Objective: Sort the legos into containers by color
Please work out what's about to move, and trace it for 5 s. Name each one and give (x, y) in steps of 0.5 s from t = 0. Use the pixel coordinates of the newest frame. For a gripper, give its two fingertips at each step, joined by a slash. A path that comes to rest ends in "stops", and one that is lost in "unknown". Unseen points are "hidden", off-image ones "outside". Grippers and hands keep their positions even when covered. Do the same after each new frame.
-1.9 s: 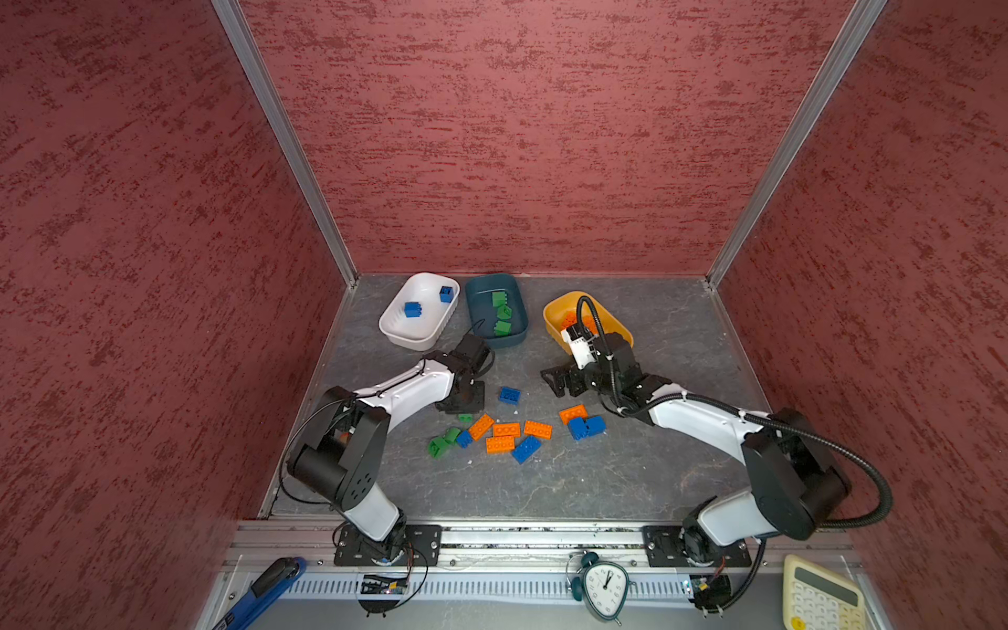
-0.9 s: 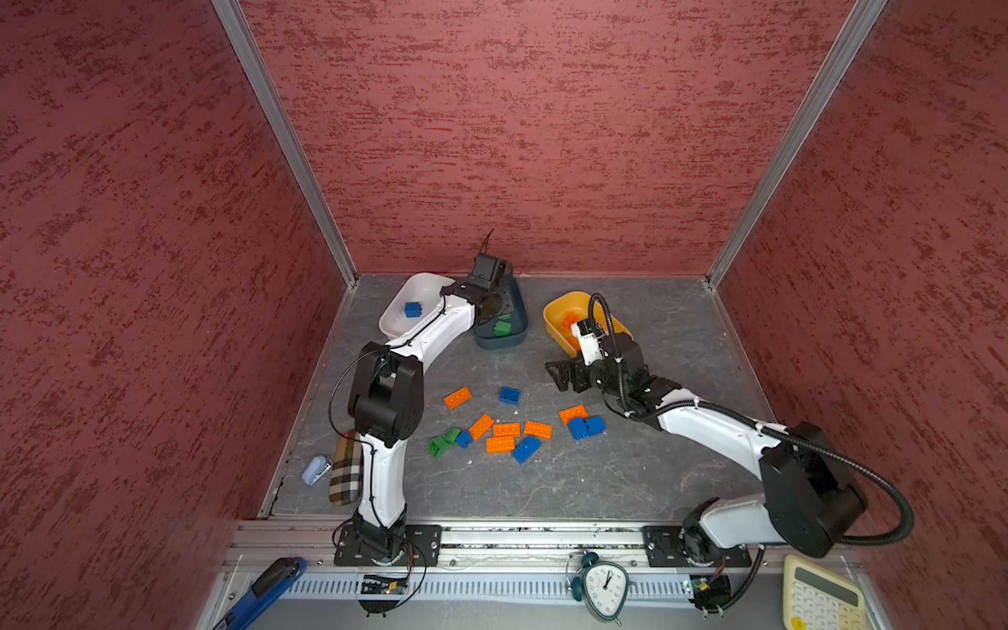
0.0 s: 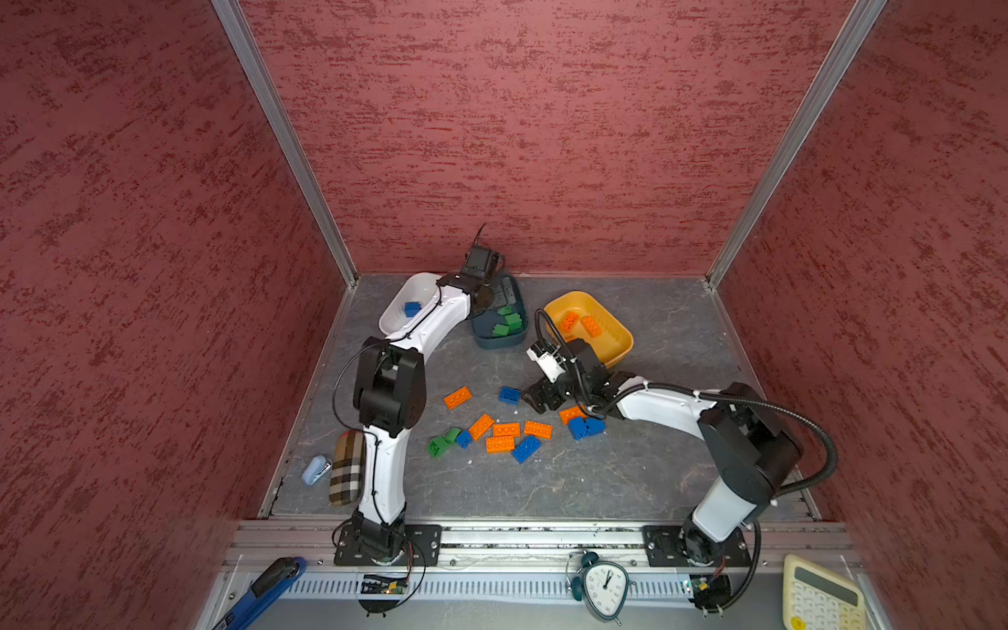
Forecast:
medium blue brick: (509, 394) (509, 394) hidden hidden hidden hidden (425, 323) (425, 323) (425, 323) hidden hidden
long orange brick: (539, 430) (539, 430) (539, 430) (538, 430) (537, 430) (537, 430) (537, 430) (536, 428) (532, 428) (534, 425) (556, 385)
robot's left gripper: (474, 302)/(507, 295) (485, 361)/(522, 365) (493, 389)/(520, 397) (499, 393)/(516, 397) (468, 354)/(486, 354) (415, 311)/(431, 305) (409, 311)/(429, 301) (407, 319)/(438, 302) (409, 323)/(441, 306) (421, 322)/(453, 307) (426, 320)/(459, 307)
robot's right gripper: (521, 395)/(544, 375) (536, 404)/(561, 380) (543, 422)/(566, 395) (545, 428)/(564, 397) (542, 431)/(559, 399) (548, 439)/(561, 406) (547, 444)/(556, 413) (543, 435)/(548, 412) (539, 438)/(542, 418) (537, 435)/(539, 422) (540, 402)/(545, 392)

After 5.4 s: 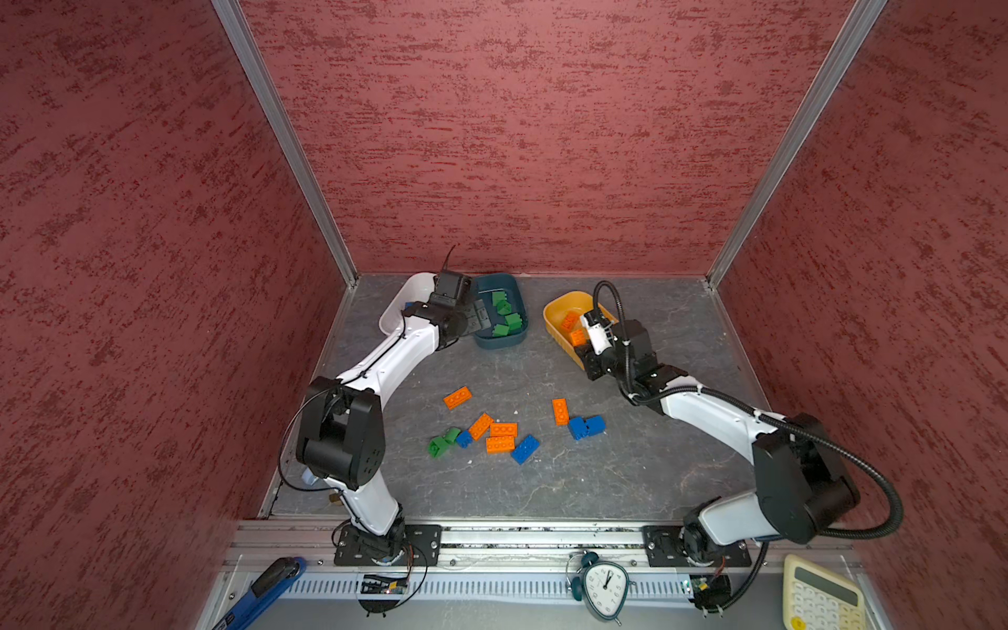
long orange brick: (561, 411) (561, 411) (561, 411) (561, 411) hidden hidden hidden hidden (584, 343) stops
robot's left gripper: (447, 328)/(482, 317) (469, 349)/(505, 341) (468, 348)/(504, 339) (468, 352)/(503, 342) (463, 357)/(497, 346) (458, 362)/(493, 350) (445, 375)/(480, 362) (423, 408)/(460, 393) (419, 443)/(449, 424) (430, 454)/(449, 440) (436, 452)/(450, 442)
robot's right gripper: (575, 349)/(585, 344) (583, 326)/(605, 321) (579, 350)/(614, 348) (552, 406)/(586, 399) (549, 414)/(573, 407) (552, 412)/(563, 408) (556, 364)/(568, 360) (595, 333)/(606, 334) (580, 318)/(611, 320) stops

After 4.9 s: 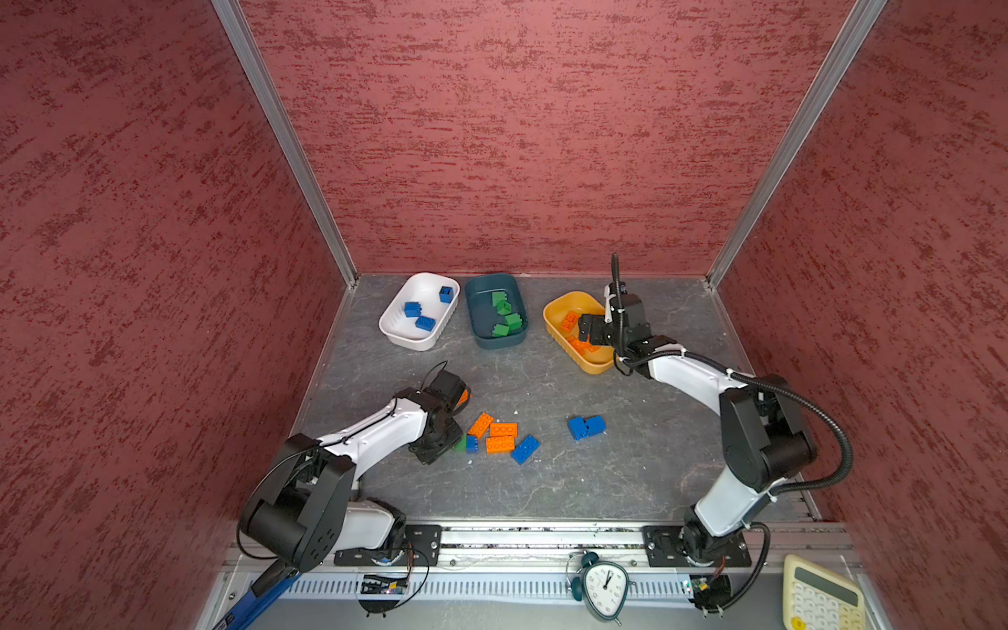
robot's left gripper: (435, 454)/(450, 444) (448, 420)/(462, 411) (488, 326)/(501, 321) (487, 302)/(505, 296) (477, 315)/(512, 308) (456, 375)/(495, 375) (454, 418)/(481, 419) (448, 431)/(472, 428) (442, 446)/(464, 436) (445, 454)/(461, 447) (456, 419)/(468, 415)
robot's right gripper: (582, 320)/(616, 321) (588, 324)/(623, 326) (599, 323)/(635, 326) (605, 327)/(642, 330) (594, 330)/(628, 332) (589, 327)/(623, 329) (586, 330)/(619, 332) (584, 329)/(617, 330) (578, 328)/(611, 329) (575, 330)/(607, 331) (561, 340)/(591, 333)

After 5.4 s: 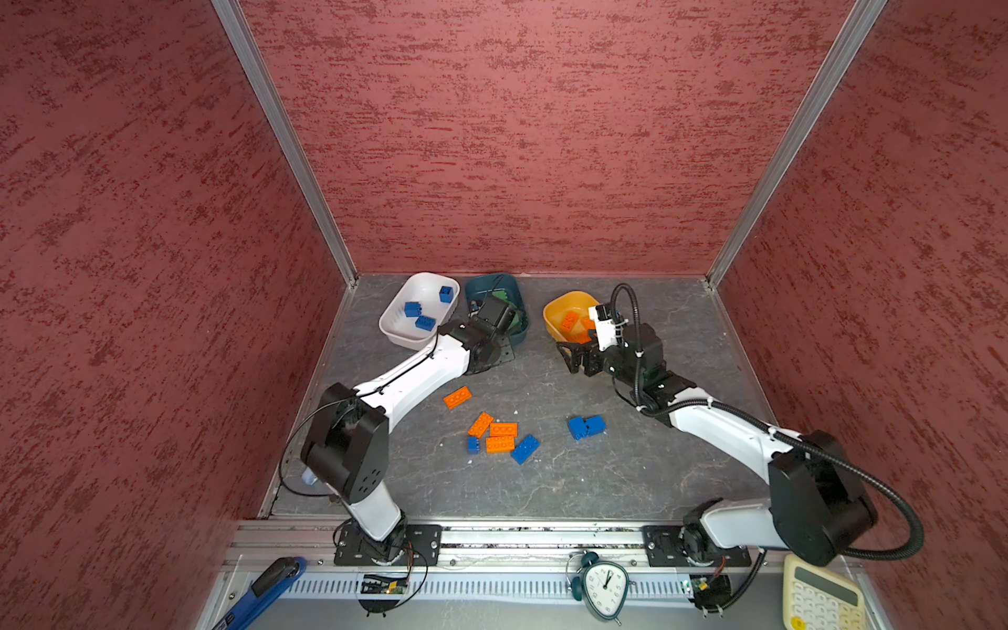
long orange brick: (502, 430) (502, 430) (502, 430) (502, 430) (502, 430) (502, 430) (502, 428) (515, 413) (594, 326) (600, 338) (602, 346)
robot's left gripper: (489, 354)/(501, 352) (491, 313)/(502, 310) (477, 296)/(500, 289) (476, 317)/(512, 312) (420, 358)/(456, 342) (408, 370)/(442, 350) (408, 370)/(442, 350) (424, 376)/(461, 363) (451, 395)/(489, 397) (452, 437)/(486, 434) (464, 452)/(480, 449)
robot's right gripper: (559, 343)/(589, 332) (573, 341)/(607, 334) (576, 341)/(610, 336) (559, 362)/(589, 349) (523, 425)/(538, 396) (518, 440)/(523, 410) (509, 437)/(511, 419) (522, 420)/(525, 408) (590, 339)/(600, 334) (592, 330)/(614, 326) (587, 323)/(621, 320)

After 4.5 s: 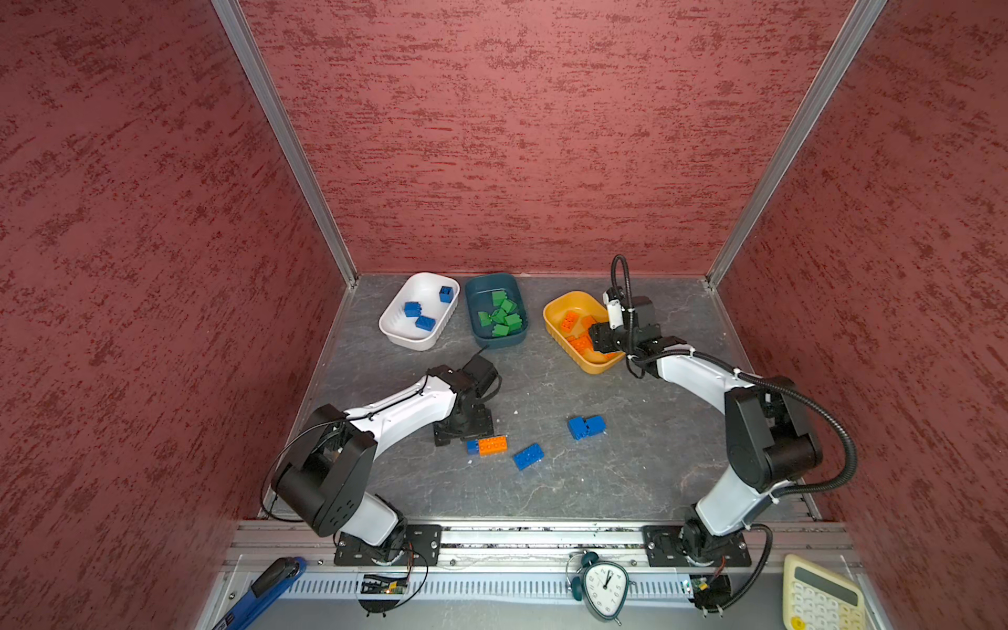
small blue brick: (471, 446) hidden hidden hidden hidden hidden hidden (400, 332) hidden hidden hidden
robot's left gripper: (452, 440)/(485, 436) (464, 451)/(480, 449) (458, 446)/(477, 443) (456, 454)/(468, 452) (445, 416)/(454, 413) (407, 334)/(414, 329) (398, 321)/(419, 307) (393, 317)/(424, 297) (386, 353)/(418, 331) (387, 356)/(419, 333) (403, 349)/(436, 329)
robot's right gripper: (591, 330)/(615, 326) (587, 323)/(621, 319) (586, 323)/(619, 320) (584, 324)/(618, 321) (558, 340)/(588, 327) (513, 386)/(533, 356) (505, 429)/(516, 392) (504, 468)/(502, 429) (495, 464)/(492, 437) (493, 451)/(491, 439) (509, 440)/(508, 427)

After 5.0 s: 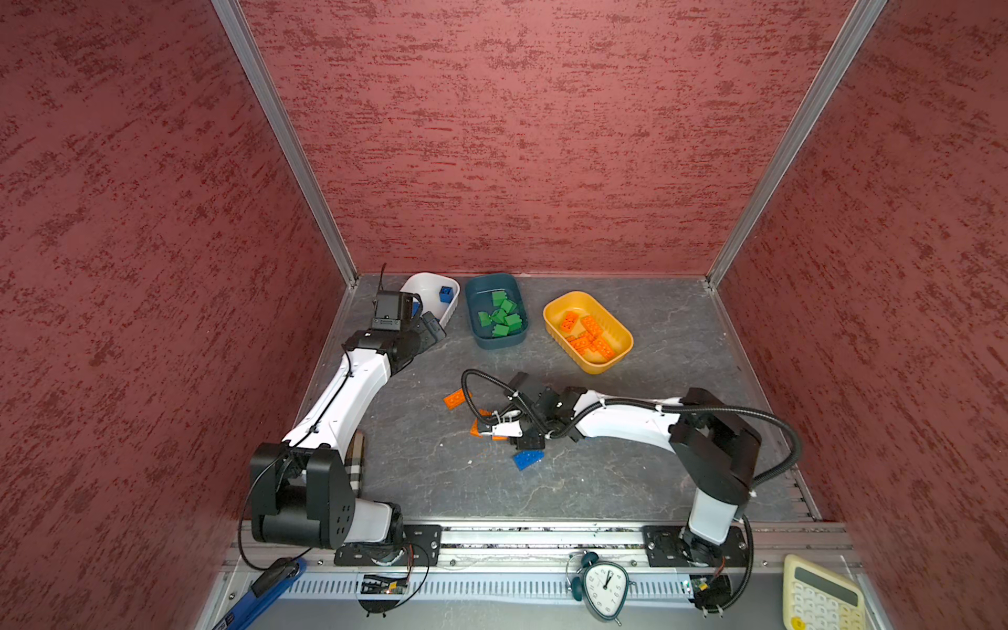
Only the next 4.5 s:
long orange brick: (490, 430) (557, 348) (606, 315) (589, 306) (562, 318) stops
long blue brick: (528, 457) (528, 457) (528, 457) (528, 457) (528, 457) (528, 457) (528, 457) (523, 445) (517, 428) (483, 374)
robot's left gripper: (404, 349)/(437, 329) (419, 345)/(454, 328) (422, 345)/(457, 329) (424, 353)/(460, 341) (449, 356)/(488, 354) (487, 380)/(522, 395) (524, 425)/(550, 453) (528, 447)/(538, 459) (521, 425)/(530, 432) (476, 351)/(488, 350)
robot's right gripper: (511, 438)/(510, 425) (558, 351)/(566, 342) (602, 322)/(613, 320) (589, 311)/(601, 310) (587, 313)/(613, 313) (606, 330)/(638, 335) (621, 324)/(652, 334) (624, 319)/(656, 331) (603, 319)/(632, 325) (610, 312)/(639, 320)

